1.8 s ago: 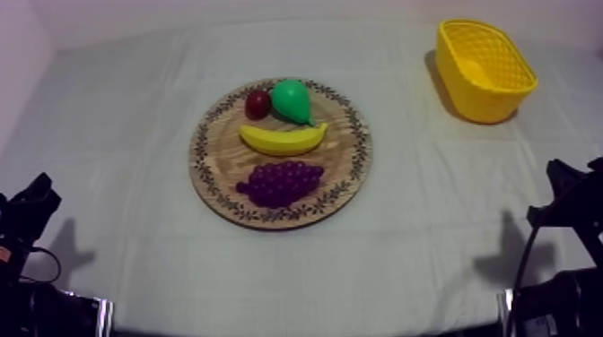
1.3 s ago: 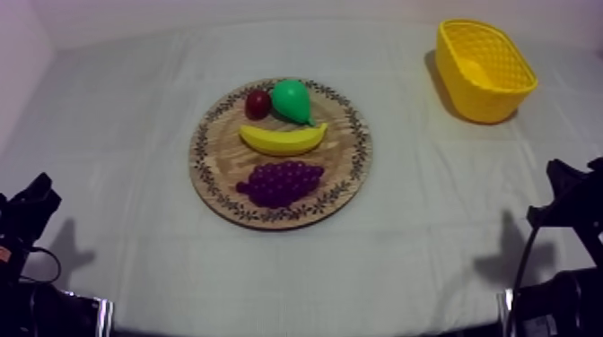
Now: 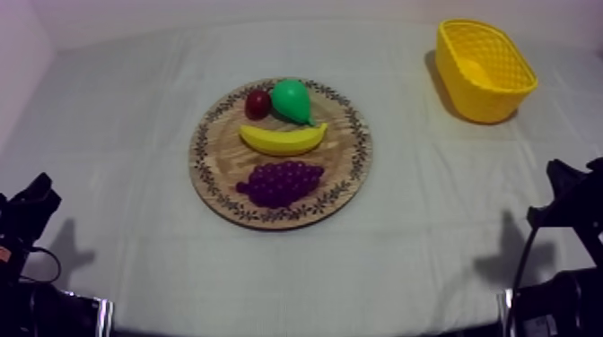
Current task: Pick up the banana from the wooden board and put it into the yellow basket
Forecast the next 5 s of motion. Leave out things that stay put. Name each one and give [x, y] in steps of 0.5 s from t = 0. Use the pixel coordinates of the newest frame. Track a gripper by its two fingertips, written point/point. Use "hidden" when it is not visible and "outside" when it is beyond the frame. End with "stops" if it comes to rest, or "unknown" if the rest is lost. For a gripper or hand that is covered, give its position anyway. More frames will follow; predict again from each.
robot's right gripper: [552, 165]/[553, 165] [561, 139]/[562, 139] [552, 63]/[552, 63] [490, 2]/[490, 2] outside [349, 26]/[350, 25] [320, 48]/[334, 13] [306, 82]/[320, 32] [290, 121]/[298, 76] [281, 151]/[285, 111] [274, 160]/[278, 124]

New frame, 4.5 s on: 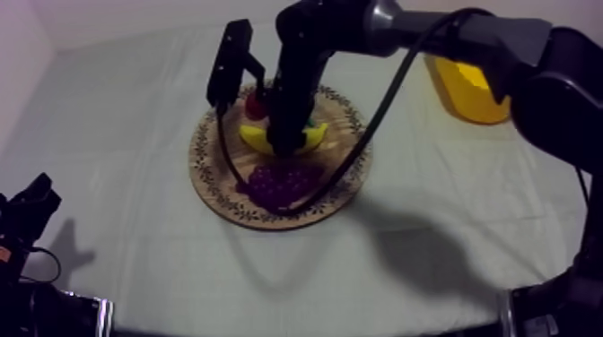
yellow banana: [284, 140] [283, 139] [280, 125] [304, 61] [404, 16] [479, 13] [497, 43] [483, 63] [477, 72] stops
robot's right gripper: [281, 151]/[285, 111] [274, 160]/[278, 124] [272, 141]/[274, 125] [287, 88]/[291, 71] outside outside [477, 31]/[491, 28] [464, 53]/[485, 45] [488, 37]/[500, 36] [523, 40]/[524, 40] [533, 104]/[534, 103]

